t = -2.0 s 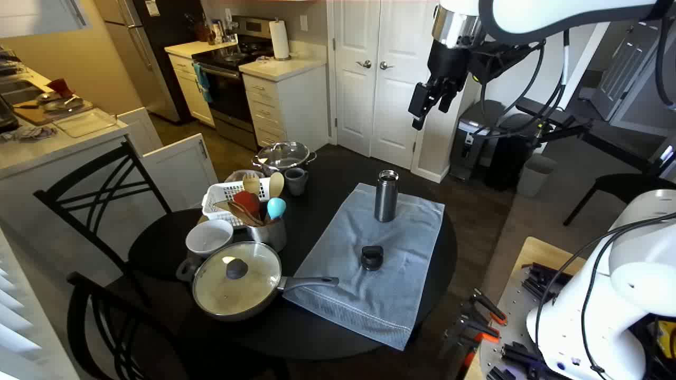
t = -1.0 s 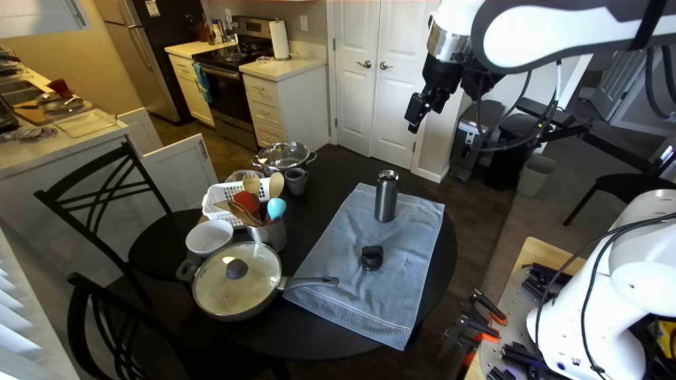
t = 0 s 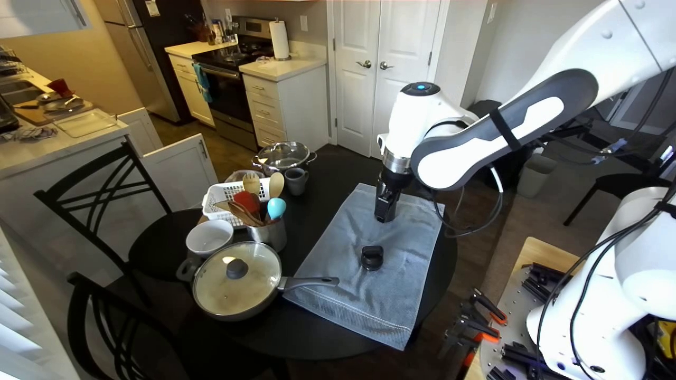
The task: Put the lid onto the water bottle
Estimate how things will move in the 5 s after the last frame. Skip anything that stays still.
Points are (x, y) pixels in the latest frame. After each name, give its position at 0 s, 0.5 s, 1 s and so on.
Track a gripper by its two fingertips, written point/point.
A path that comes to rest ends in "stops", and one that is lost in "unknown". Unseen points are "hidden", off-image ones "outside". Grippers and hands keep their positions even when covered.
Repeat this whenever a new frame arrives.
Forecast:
gripper: (395, 200)/(381, 219) (392, 201)/(378, 220) (378, 211)/(368, 231) (351, 245)/(348, 267) (365, 226)/(364, 245) (364, 227)/(365, 248) (369, 235)/(370, 256) (372, 244)/(373, 264) (371, 243)/(372, 260) (369, 246)/(369, 253) (369, 246)/(369, 251)

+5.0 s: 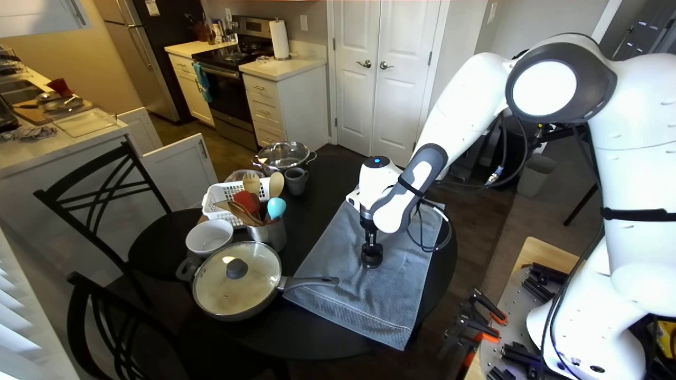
black water bottle lid: (372, 255) (371, 226) (375, 187) (389, 166) (396, 162) (393, 164) (390, 166) stops
gripper: (369, 246)/(369, 251) (368, 216)/(368, 221) (374, 176)/(373, 181) (388, 155)/(387, 160) (397, 154)/(394, 158) (397, 158)/(393, 161) (392, 155)/(388, 158) (389, 159)/(384, 161) stops

